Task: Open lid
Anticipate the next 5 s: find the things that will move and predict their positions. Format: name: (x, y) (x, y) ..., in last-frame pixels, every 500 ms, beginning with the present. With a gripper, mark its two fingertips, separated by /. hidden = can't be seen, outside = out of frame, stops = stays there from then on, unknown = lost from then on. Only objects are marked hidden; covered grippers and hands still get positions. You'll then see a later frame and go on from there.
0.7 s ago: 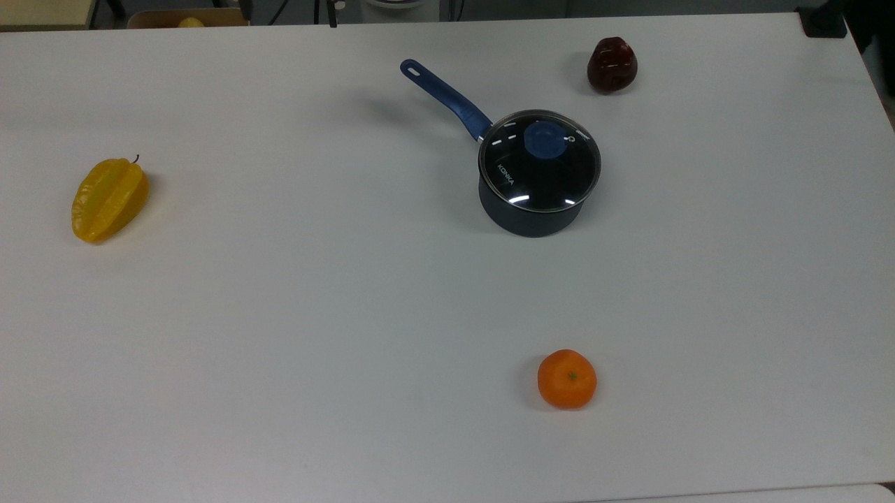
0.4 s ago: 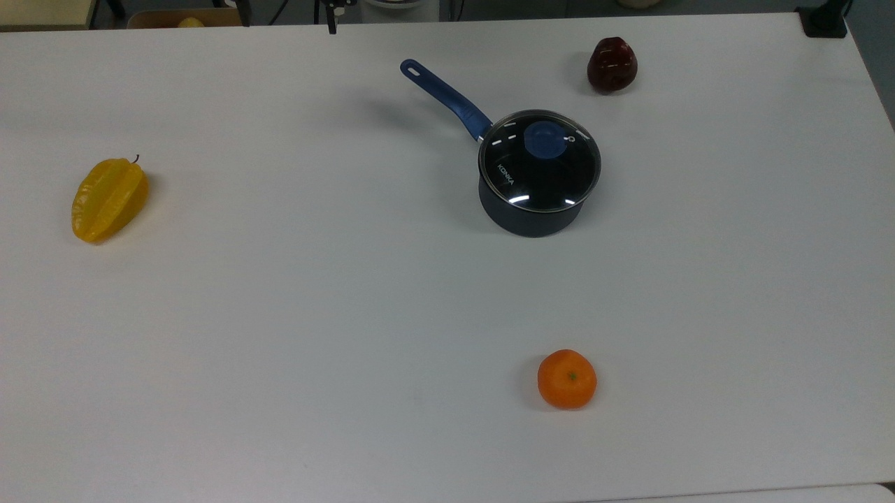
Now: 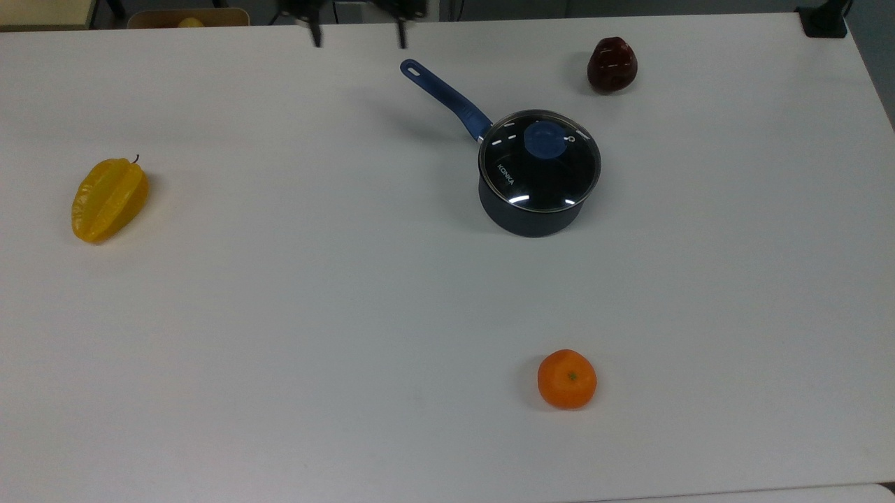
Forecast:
glass lid with blue knob: (540, 161) (540, 161) (540, 161) (540, 161) (540, 161) (538, 162) (538, 161) (543, 148) (451, 161) (347, 167) (309, 182)
black two-finger robot gripper: (317, 46)/(403, 47) (411, 71)/(490, 71) (500, 97)/(572, 94) (501, 125)/(571, 123) (511, 134)/(569, 135) (518, 139)/(565, 141) (520, 139)/(566, 141) (525, 126)/(572, 129) (429, 135)/(479, 140) (324, 143)/(371, 153) (286, 160)/(330, 172)

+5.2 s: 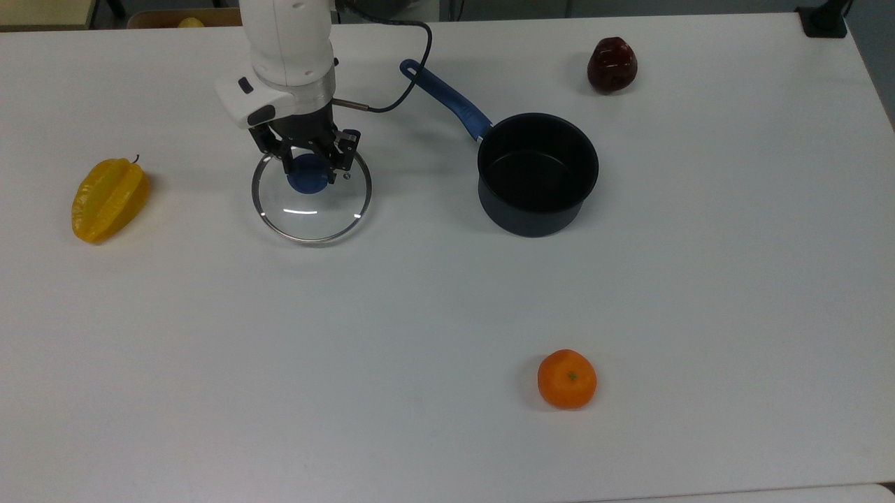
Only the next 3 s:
glass lid with blue knob: (312, 191) (315, 183) (316, 178) stops
black two-finger robot gripper: (288, 170)/(331, 182) (291, 163)/(333, 174) (295, 156)/(336, 167) (292, 153)/(343, 165) (287, 152)/(349, 166) (298, 147)/(368, 160) (333, 102)/(414, 113)

